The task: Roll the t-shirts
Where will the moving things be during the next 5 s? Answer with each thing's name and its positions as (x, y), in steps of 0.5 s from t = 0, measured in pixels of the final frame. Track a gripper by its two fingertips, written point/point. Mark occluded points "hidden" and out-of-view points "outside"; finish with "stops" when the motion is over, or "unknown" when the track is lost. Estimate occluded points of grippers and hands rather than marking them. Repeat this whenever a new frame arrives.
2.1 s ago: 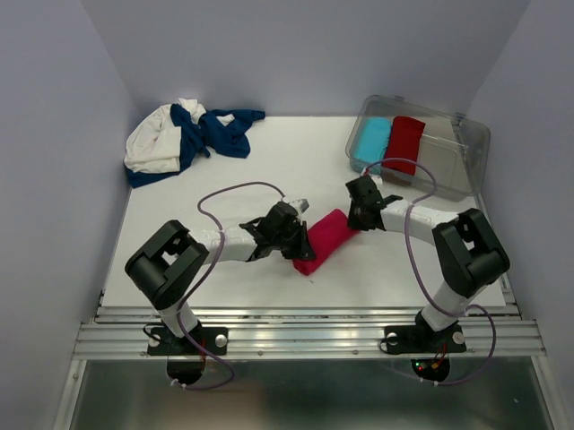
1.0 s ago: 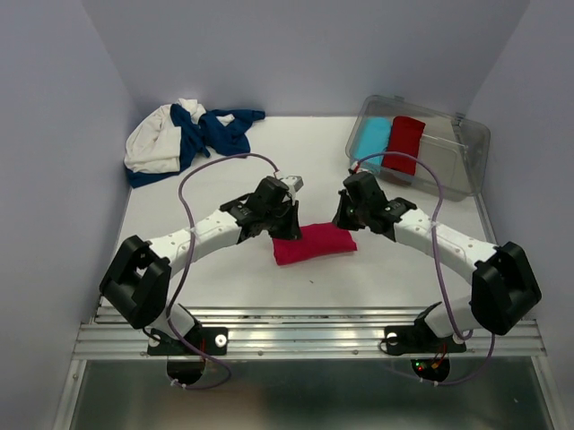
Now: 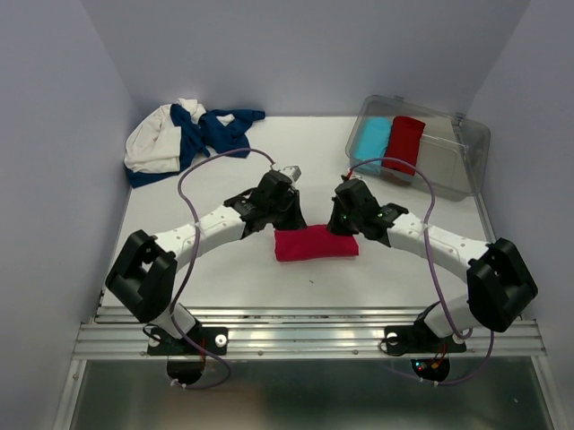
clear plastic bin: (418, 147) (418, 147) (418, 147) (418, 147) (418, 147) (418, 147) (418, 147) (418, 161) (417, 172) (416, 177) (415, 180)
turquoise rolled t-shirt: (371, 143) (371, 143) (371, 143) (371, 143) (371, 143) (371, 143) (371, 143) (375, 147) (379, 150) stops
dark red rolled t-shirt: (404, 145) (404, 145) (404, 145) (404, 145) (404, 145) (404, 145) (404, 145) (405, 157) (403, 166) (403, 171) (404, 173)
robot's left gripper: (305, 225)/(305, 225) (289, 247)/(289, 247) (292, 227)/(292, 227) (291, 242)/(291, 242) (287, 216)/(287, 216) (276, 207)/(276, 207) (280, 218)/(280, 218) (283, 218)/(283, 218) (283, 221)/(283, 221) (266, 228)/(274, 226) (272, 248)/(286, 242)
robot's right gripper: (329, 227)/(329, 227) (324, 242)/(324, 242) (338, 229)/(338, 229) (343, 243)/(343, 243) (354, 204)/(366, 207) (397, 163)/(416, 171) (421, 163)/(439, 175) (411, 191)/(430, 203) (393, 196)/(410, 209) (387, 199)/(408, 210) (363, 208)/(385, 214)

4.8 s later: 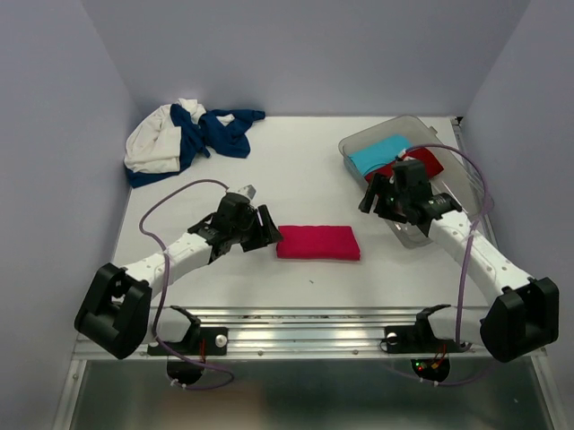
pink rolled t-shirt: (317, 243) (318, 243) (319, 243) (309, 245) (299, 247) (297, 247) (297, 247) (297, 247) (297, 247) (295, 246) (312, 232)
robot's left gripper: (268, 243)/(283, 238) (273, 250)/(287, 243) (290, 245)/(291, 245) (278, 244)/(278, 244) (265, 246)/(265, 246) stops
robot's right gripper: (363, 205)/(385, 211) (363, 210)/(386, 216) (364, 214)/(387, 220) (352, 221)/(376, 225) (327, 243)/(352, 249) (322, 251)/(344, 264) (317, 245)/(336, 261) (322, 247)/(340, 264) (318, 247)/(334, 263) (325, 250)/(326, 251) (328, 236)/(328, 236)

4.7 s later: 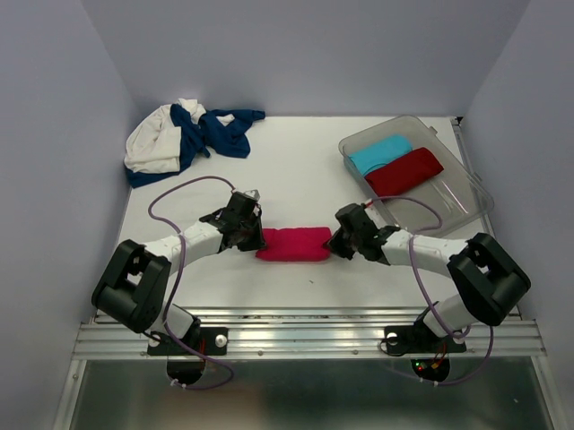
pink rolled t-shirt: (293, 245) (325, 223) (356, 202) (388, 186) (415, 188) (417, 196) (413, 199) (408, 203) (406, 206) (404, 209) (402, 210)
clear plastic bin: (415, 180) (415, 180) (415, 180) (415, 180) (415, 180) (415, 181) (412, 183) (408, 186) (406, 188) stops
dark red rolled t-shirt: (404, 173) (404, 173) (404, 173) (404, 173) (404, 173) (403, 173) (401, 176) (398, 178) stops
robot's left gripper: (265, 246)/(265, 246) (269, 238)/(269, 238) (309, 201)/(309, 201) (367, 190)/(367, 190) (406, 190)/(406, 190) (403, 203)/(403, 203) (390, 207)/(390, 207) (388, 208)/(388, 208) (385, 211)/(385, 211) (380, 212)/(390, 213) (365, 204)/(380, 206)
robot's right gripper: (326, 245)/(326, 245) (330, 225)/(330, 225) (367, 189)/(367, 189) (425, 178)/(425, 178) (450, 178)/(450, 178) (445, 179)/(445, 179) (436, 190)/(436, 190) (438, 190)/(438, 190) (442, 198)/(442, 198) (436, 201)/(436, 201) (432, 200)/(435, 201)

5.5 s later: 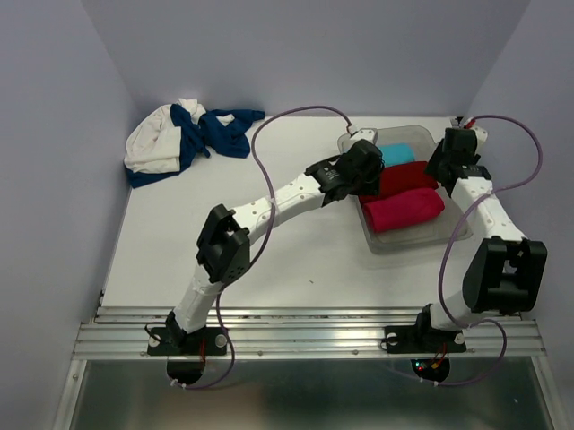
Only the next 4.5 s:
robot's left gripper: (362, 186)/(378, 187) (333, 167)/(349, 167) (304, 170)/(320, 169) (302, 171)/(317, 170) (302, 172)/(317, 171) (301, 176)/(316, 175) (301, 177)/(316, 176) (296, 173)/(312, 172) (283, 166)/(298, 164) (272, 160)/(288, 157)
robot's right gripper: (436, 170)/(453, 178) (397, 203)/(406, 206) (398, 236)/(402, 237) (386, 228)/(390, 230) (387, 224)/(391, 226) (408, 228)/(413, 230) (418, 223)/(422, 225) (417, 209)/(439, 221) (426, 192)/(455, 207) (434, 155)/(463, 171)

